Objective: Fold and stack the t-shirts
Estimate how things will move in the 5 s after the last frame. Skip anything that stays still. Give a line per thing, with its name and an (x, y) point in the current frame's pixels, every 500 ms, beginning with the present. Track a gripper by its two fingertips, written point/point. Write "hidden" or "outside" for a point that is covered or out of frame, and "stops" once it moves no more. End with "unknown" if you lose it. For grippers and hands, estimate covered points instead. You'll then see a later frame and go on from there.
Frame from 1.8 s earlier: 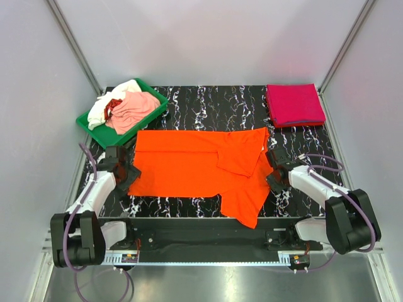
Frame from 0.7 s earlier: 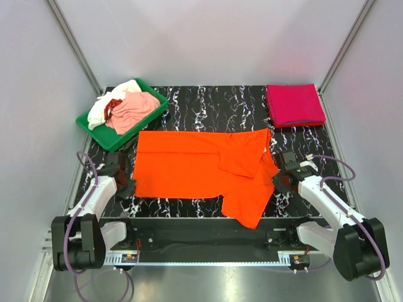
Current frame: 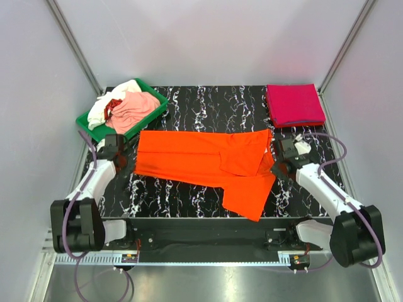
orange t-shirt: (212, 164) (211, 159) (210, 155) stops
robot's left gripper: (132, 170)/(132, 170) (133, 158)/(133, 158) (135, 154)/(135, 154) (136, 150)/(136, 150) (135, 149)/(135, 149) (132, 148)/(137, 143) (145, 154)/(151, 149) (135, 169)/(141, 163) (132, 172)/(138, 166) (134, 156)/(140, 149) (148, 150)/(156, 143)
robot's right gripper: (277, 173)/(277, 173) (275, 162)/(275, 162) (274, 152)/(274, 152) (274, 151)/(274, 151) (273, 147)/(273, 147) (272, 143)/(277, 145) (277, 154)/(279, 156) (273, 156)/(277, 158) (275, 159)/(275, 159) (274, 161)/(278, 165) (254, 184)/(259, 188)

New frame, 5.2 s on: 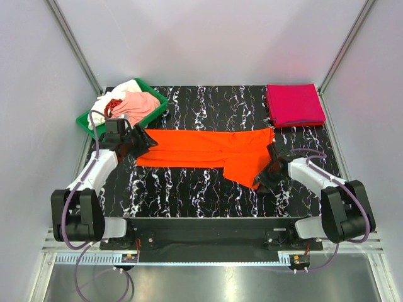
robot's left gripper: (149, 150)/(157, 143) (150, 149)/(158, 143) (146, 146)/(154, 139) (143, 149)/(152, 143) (137, 152)/(146, 145) (132, 153)/(139, 148) (135, 157)/(141, 151) (140, 157)/(144, 154) (141, 148)/(141, 148) (137, 149)/(143, 144) (143, 140)/(146, 138)
robot's right gripper: (254, 186)/(258, 190) (255, 187)/(255, 187) (252, 158)/(252, 158) (247, 133)/(247, 133) (247, 124)/(247, 124) (252, 123)/(252, 123) (254, 125)/(254, 125) (253, 125)/(253, 125) (256, 124)/(256, 124) stops

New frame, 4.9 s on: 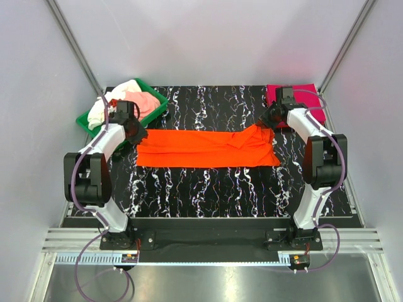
robot's left gripper: (142, 140)/(146, 137) (146, 150)/(146, 150) (147, 147)/(147, 147) (152, 140)/(155, 139) (214, 143)/(221, 141) (230, 149)/(237, 146) (232, 148)/(239, 145) (235, 144)/(240, 141) (237, 143)/(237, 143) (230, 143)/(230, 143) (230, 146)/(230, 146)
robot's right gripper: (258, 125)/(258, 125) (259, 125)/(259, 125) (259, 125)/(259, 125) (259, 127)/(259, 127) (258, 129)/(258, 129) (258, 131)/(258, 131) (258, 131)/(258, 131) (258, 132)/(258, 132) (259, 132)/(259, 132) (262, 134)/(262, 134) (262, 144)/(262, 144)

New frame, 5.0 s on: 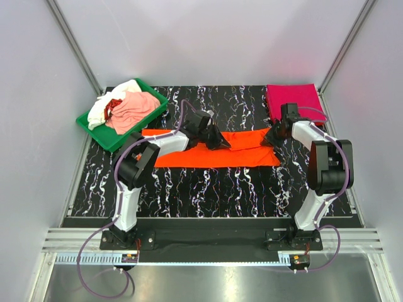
orange t-shirt: (208, 149) (208, 149) (208, 149) (208, 149) (206, 151) (205, 157) (206, 157) (206, 156) (202, 147) (202, 142) (205, 152)
robot's left gripper: (230, 146)/(230, 146) (218, 150)/(224, 148) (206, 154)/(213, 152) (176, 155)/(184, 152) (173, 160)/(180, 157) (171, 174)/(179, 170) (178, 146)/(188, 142) (171, 147)/(182, 146) (166, 145)/(177, 144) (172, 176)/(178, 176) (190, 194)/(193, 194)
robot's right gripper: (262, 144)/(262, 144) (264, 139)/(266, 141) (256, 144)/(257, 145) (266, 140)/(268, 142) (276, 164)/(278, 165) (279, 160)/(279, 160) (275, 143)/(278, 145) (256, 147)/(258, 149) (246, 124)/(249, 126) (239, 105)/(242, 107) (250, 107)/(254, 110)

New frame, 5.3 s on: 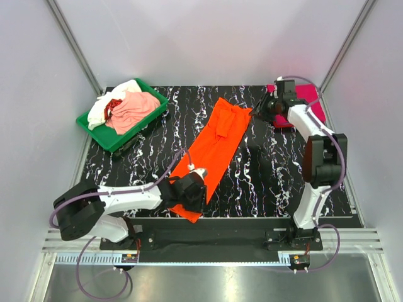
orange t-shirt: (207, 159) (206, 159) (207, 156) (214, 146) (215, 147) (218, 147) stops
robot's left gripper: (202, 209)/(207, 210) (203, 171)/(213, 172) (173, 163)/(185, 162) (167, 177)/(179, 176) (177, 186)/(184, 186) (189, 198)/(195, 198) (189, 193)/(198, 192) (190, 191)/(199, 191) (196, 192)/(196, 192) (197, 193)/(197, 193) (194, 195)/(200, 194)
robot's right gripper: (250, 115)/(254, 117) (247, 119)/(252, 122) (250, 114)/(250, 114) (247, 101)/(251, 104) (240, 128)/(245, 131) (240, 121)/(243, 123) (242, 111)/(245, 113) (240, 153)/(245, 155) (239, 191)/(244, 193) (241, 197)/(242, 197) (243, 198)/(245, 199)

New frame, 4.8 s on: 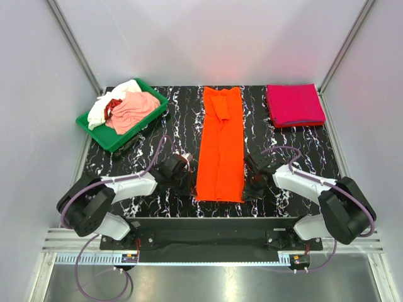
orange t-shirt: (221, 145) (221, 145) (221, 145) (222, 146) (223, 146) (222, 137) (223, 130) (224, 124) (223, 122) (223, 120) (223, 118)
robot's left gripper: (196, 194)/(197, 194) (194, 194)/(202, 193) (194, 198)/(198, 198) (198, 201)/(198, 201) (200, 200)/(200, 200) (203, 168)/(203, 168) (202, 137)/(202, 137) (204, 120)/(204, 120) (200, 117)/(203, 115) (196, 129)/(200, 126) (202, 143)/(207, 141)
robot's right gripper: (243, 199)/(243, 199) (242, 197)/(246, 199) (242, 201)/(246, 203) (245, 202)/(245, 202) (248, 199)/(248, 199) (240, 169)/(240, 169) (244, 133)/(244, 133) (243, 118)/(243, 118) (242, 114)/(243, 114) (246, 121)/(253, 123) (241, 139)/(248, 141)

